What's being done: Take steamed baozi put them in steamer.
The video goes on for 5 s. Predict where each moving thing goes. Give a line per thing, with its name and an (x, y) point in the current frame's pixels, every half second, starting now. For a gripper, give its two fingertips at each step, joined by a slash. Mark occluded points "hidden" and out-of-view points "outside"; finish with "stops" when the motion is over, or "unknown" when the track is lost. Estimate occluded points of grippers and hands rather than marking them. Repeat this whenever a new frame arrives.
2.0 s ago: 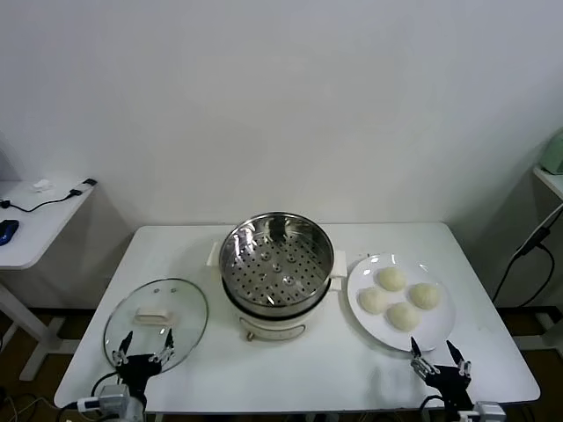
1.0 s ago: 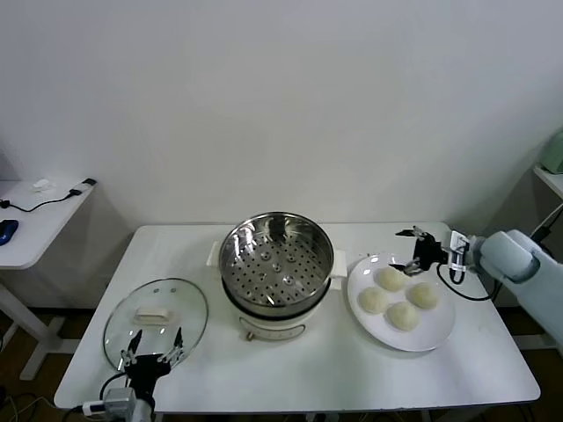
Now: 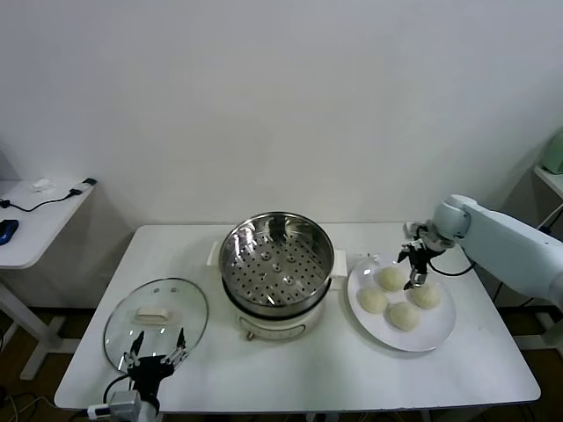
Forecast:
white steamed baozi: (391, 279) (390, 278) (382, 275) (348, 260) (313, 246) (285, 235) (283, 238) (280, 241) stops
robot's right gripper: (399, 265)/(404, 292) (390, 265)/(394, 290) (389, 266)/(393, 287) (370, 228)/(379, 249) (292, 217)/(315, 235) (271, 238)/(297, 243) (266, 243)/(294, 246) (267, 227)/(299, 235) (356, 211)/(377, 238) (387, 274)/(396, 304) (382, 289)/(386, 318)

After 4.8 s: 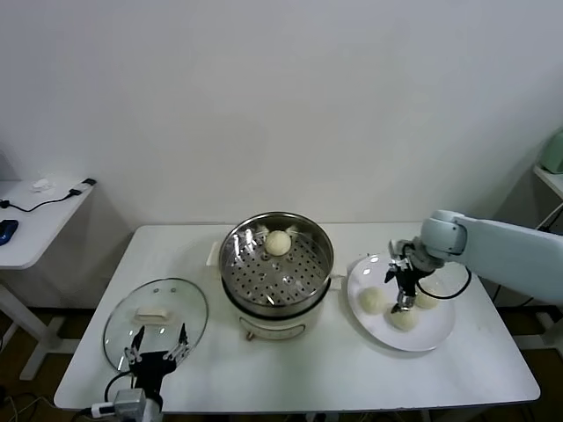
white steamed baozi: (373, 300) (374, 295) (374, 290) (356, 240) (297, 223) (259, 247) (251, 263) stops
robot's left gripper: (142, 324)/(182, 321) (141, 325)/(181, 321) (141, 325)/(181, 321) (144, 320)/(183, 317) (145, 315)/(184, 312) (143, 315)/(183, 312) (143, 314)/(182, 311) (143, 314)/(183, 311) (140, 313)/(180, 309) (140, 316)/(179, 313) (140, 318)/(179, 315)
robot's right gripper: (386, 286)/(392, 316) (375, 287)/(378, 314) (374, 287)/(377, 308) (365, 221)/(368, 242) (283, 211)/(285, 234) (258, 247)/(259, 270) (253, 251)/(253, 279) (275, 224)/(280, 254) (372, 242)/(382, 272) (404, 285)/(413, 316) (407, 301)/(414, 332)

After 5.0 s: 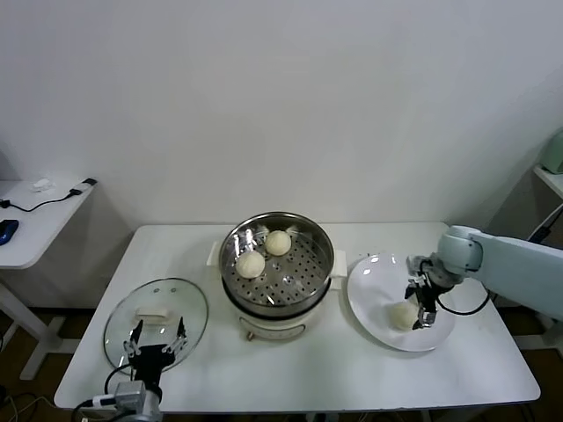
white steamed baozi: (404, 316) (406, 304) (365, 258) (305, 254) (277, 283) (272, 291) stops
white steamed baozi: (425, 295) (425, 295) (425, 295) (425, 295) (425, 295) (425, 295) (425, 295) (425, 295) (425, 295) (425, 295) (410, 287)
robot's right gripper: (407, 301)/(414, 332) (403, 302)/(409, 327) (367, 234)/(378, 258) (284, 248)/(310, 263) (264, 284)/(292, 289) (255, 293)/(289, 297) (268, 256)/(304, 266) (371, 213)/(392, 240) (423, 261)/(435, 290) (429, 280)/(438, 309) (425, 285)/(431, 309)

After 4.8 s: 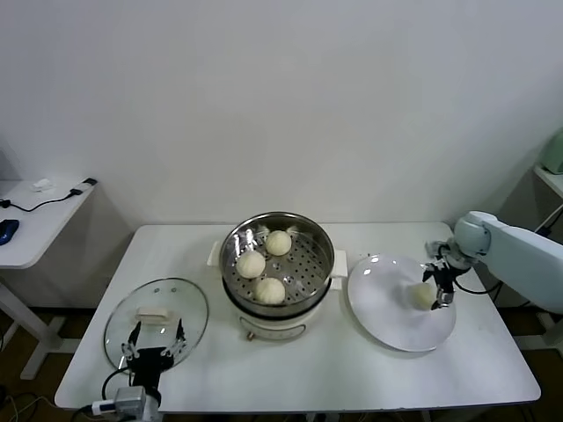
white steamed baozi: (425, 295) (386, 275) (348, 255) (310, 235) (308, 245) (307, 255) (305, 265) stops
robot's left gripper: (138, 320)/(178, 317) (139, 319)/(179, 316) (141, 316)/(181, 313) (137, 314)/(178, 312) (137, 314)/(177, 311) (136, 313)/(176, 310) (133, 313)/(173, 309) (128, 303)/(169, 301) (114, 299)/(156, 302) (114, 303)/(141, 317) (127, 303)/(143, 320)
robot's right gripper: (425, 283)/(433, 311) (424, 283)/(429, 304) (376, 223)/(381, 245) (313, 227)/(317, 251) (307, 252)/(310, 274) (305, 249)/(309, 279) (290, 207)/(286, 235) (367, 166)/(344, 185) (432, 234)/(401, 242) (447, 281)/(414, 284) (457, 294)/(423, 295)

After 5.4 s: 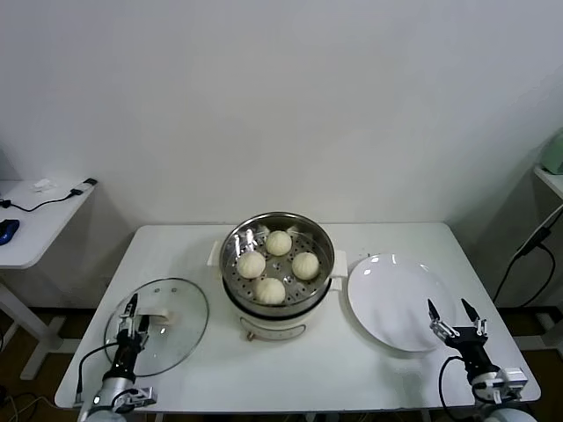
glass lid with white handle: (156, 327) (156, 327) (155, 325) (164, 295) (174, 265) (214, 257) (262, 256) (279, 258) stops
robot's left gripper: (136, 294)/(149, 309) (146, 303)/(149, 310) (146, 302)/(147, 303) (118, 267)/(120, 269) (143, 230)/(144, 232) (212, 225)/(213, 227) (257, 223)/(258, 226) (268, 228)/(268, 230) (265, 230)/(266, 232) (264, 231)/(265, 236) (267, 223)/(273, 242)
robot's right gripper: (459, 301)/(425, 301) (460, 302)/(426, 302) (459, 306)/(425, 306) (461, 305)/(426, 305) (456, 304)/(421, 305) (457, 307)/(422, 307) (463, 309)/(427, 309) (468, 311)/(432, 311) (470, 311)/(433, 311) (467, 311)/(430, 312) (462, 307)/(426, 307)

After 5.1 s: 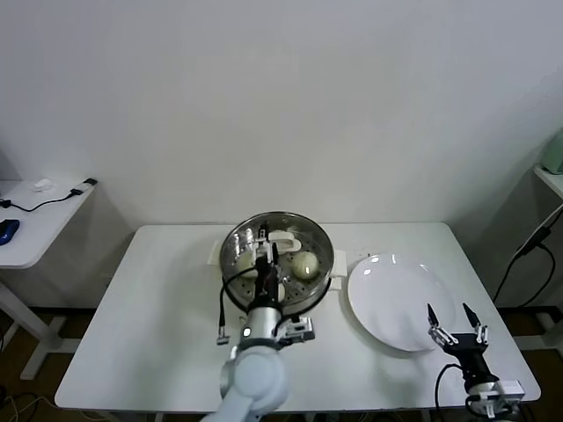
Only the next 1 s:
robot's left gripper: (265, 221)/(275, 243) (206, 217)/(244, 235) (148, 263)/(186, 267)
robot's right gripper: (461, 306)/(425, 306) (452, 298)/(416, 298) (452, 300)/(416, 298)

